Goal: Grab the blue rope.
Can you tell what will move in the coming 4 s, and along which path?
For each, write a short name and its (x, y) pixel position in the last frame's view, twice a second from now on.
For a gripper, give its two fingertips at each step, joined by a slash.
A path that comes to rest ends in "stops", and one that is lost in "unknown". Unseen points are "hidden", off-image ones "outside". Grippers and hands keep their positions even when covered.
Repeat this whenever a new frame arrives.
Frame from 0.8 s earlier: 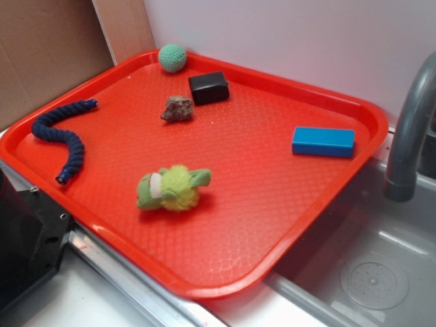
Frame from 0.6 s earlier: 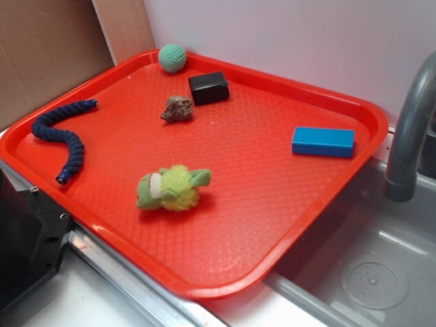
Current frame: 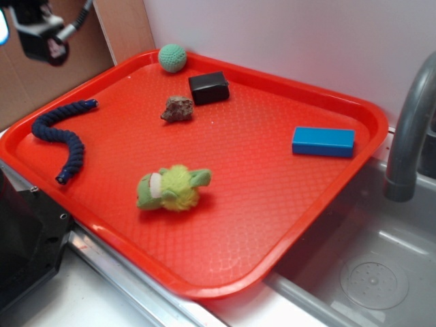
dark blue rope: (63, 136) (63, 136) (63, 136) (75, 130) (91, 124) (98, 126) (99, 127) (83, 127) (92, 67)
robot's right gripper: outside/(48, 61) (11, 101)/(65, 103) (40, 127)/(89, 124) (68, 138)/(115, 135) (78, 144)/(119, 143) (95, 145)/(116, 145) (96, 145)/(115, 145) (77, 150)/(96, 153) (104, 59)/(118, 63)

